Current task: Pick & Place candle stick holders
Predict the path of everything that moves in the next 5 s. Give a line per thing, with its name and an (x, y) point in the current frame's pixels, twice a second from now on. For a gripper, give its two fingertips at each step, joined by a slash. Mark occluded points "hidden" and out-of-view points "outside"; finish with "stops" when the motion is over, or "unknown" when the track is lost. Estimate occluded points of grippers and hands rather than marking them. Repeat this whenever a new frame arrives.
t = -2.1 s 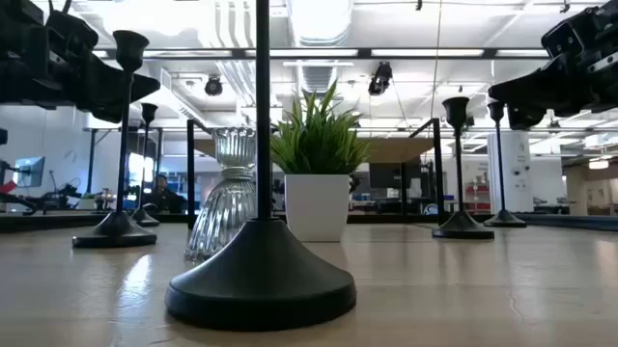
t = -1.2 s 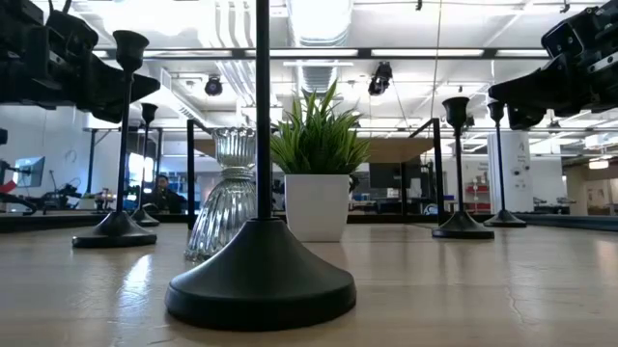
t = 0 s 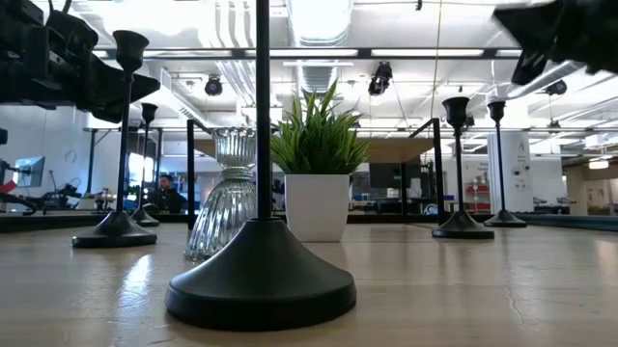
black candlestick holder: (502, 165) (502, 165) (502, 165) (502, 165) (502, 165) (502, 165) (502, 165) (490, 139) (469, 95) (446, 61) (417, 69)
robot's right gripper: (495, 8)/(495, 8) (471, 7)/(471, 7) (494, 121)/(494, 121) (500, 117)/(503, 118) (500, 119)/(515, 121) (494, 139)/(511, 139) (488, 145)/(505, 145) (492, 141)/(492, 140) (475, 90)/(475, 90) (430, 36)/(431, 36) (370, 36)/(370, 36)

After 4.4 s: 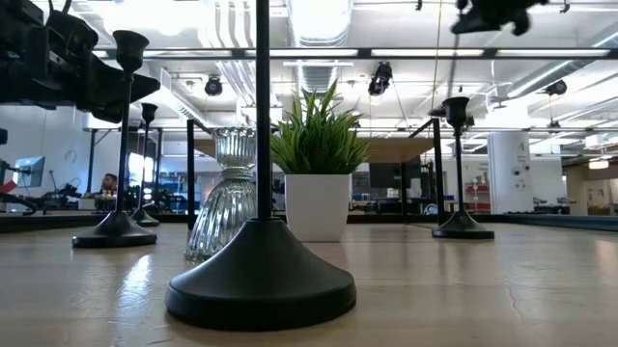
black candlestick holder: (452, 60) (423, 67) (393, 75) (370, 83) (372, 92) (370, 95) (374, 98) (380, 100) stops
robot's right gripper: (446, 35)/(446, 35) (378, 30)/(378, 30) (361, 58)/(361, 58) (361, 61)/(361, 61) (363, 70)/(364, 70) (366, 77)/(366, 77) (372, 84)/(372, 84) (372, 84)/(373, 84) (372, 82)/(376, 84) (399, 59)/(406, 65) (489, 34)/(488, 48)

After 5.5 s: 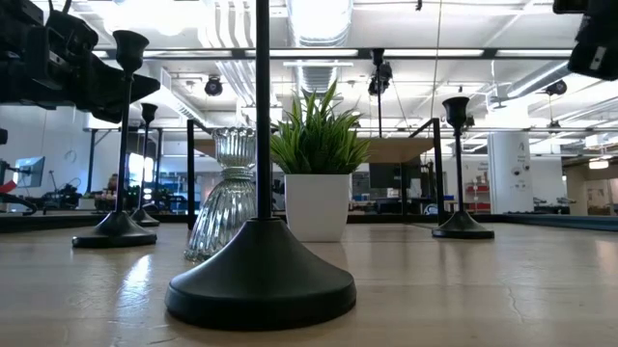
black candlestick holder: hidden hidden hidden hidden hidden hidden hidden hidden (367, 21) (355, 43) (340, 69)
robot's right gripper: (590, 16)/(581, 36) (607, 21)/(588, 44) outside outside outside outside outside outside outside (339, 11)/(339, 12) (331, 44)/(332, 44)

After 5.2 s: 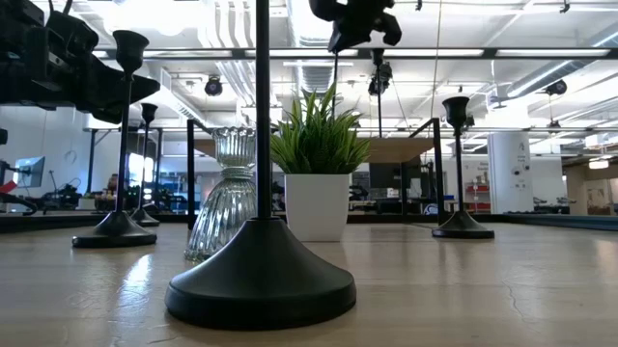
black candlestick holder: (334, 80) (340, 86) (346, 93) stops
robot's left gripper: (155, 98)/(153, 96) (155, 98)/(154, 97) (155, 98)/(154, 96) (155, 98)/(154, 96) (155, 98)/(154, 96) (155, 98)/(154, 96) (155, 98)/(154, 96) (156, 97)/(154, 96) (157, 90)/(155, 86) (140, 76)/(137, 72) (131, 120)/(127, 118)
robot's right gripper: (332, 52)/(333, 53) (338, 67)/(339, 67) (341, 73)/(342, 73) (339, 75)/(346, 76) (339, 68)/(354, 70) (376, 56)/(388, 64) (436, 20)/(433, 32) (461, 10)/(457, 21) (457, 1)/(455, 6) stops

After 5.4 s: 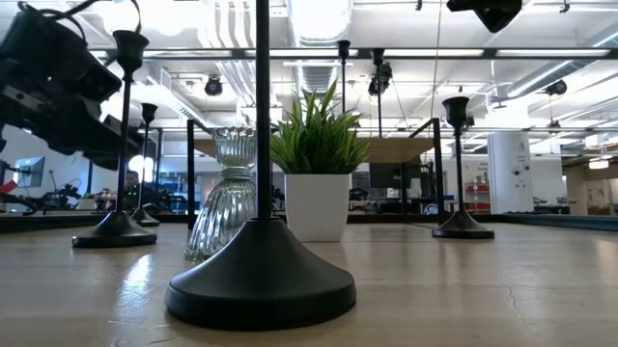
black candlestick holder: (120, 140) (120, 140) (120, 140) (120, 140) (120, 139) (120, 138) (172, 77) (245, 42) (250, 69) (248, 104) (245, 107)
robot's left gripper: (124, 165)/(120, 163) (116, 163)/(92, 149) (133, 129)/(107, 112) (137, 113)/(109, 95) (139, 120)/(110, 102) (142, 99)/(140, 97) (199, 31)/(198, 29) (253, 3)/(253, 2) (258, 47)/(259, 46) (255, 90)/(256, 90) (252, 96)/(253, 95)
robot's right gripper: (453, 2)/(450, 7) outside outside outside outside outside outside (453, 29)/(451, 32) (450, 37)/(450, 40) (449, 39)/(449, 42) (453, 50)/(453, 53)

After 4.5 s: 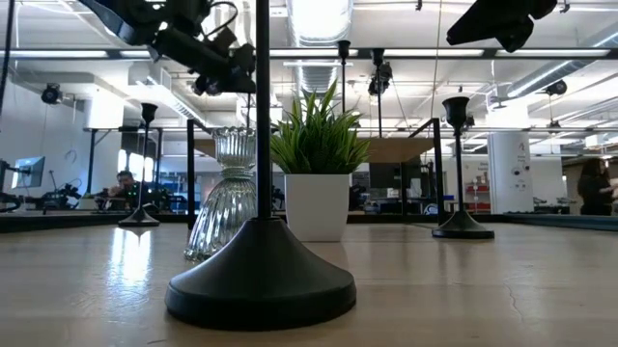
robot's left gripper: (255, 90)/(256, 90) (252, 96)/(253, 95) (252, 97)/(253, 97) (252, 101)/(256, 99) (240, 99)/(250, 94) (206, 69)/(208, 55) (167, 26)/outside outside (148, 25)/(151, 9) (126, 55)/(135, 44) (119, 84)/(129, 79)
robot's right gripper: (449, 39)/(449, 42) (453, 50)/(453, 53) (453, 50)/(453, 53) (453, 50)/(453, 52) (453, 50)/(453, 52) (453, 50)/(453, 53) (457, 36)/(456, 39) (464, 15)/(463, 18) stops

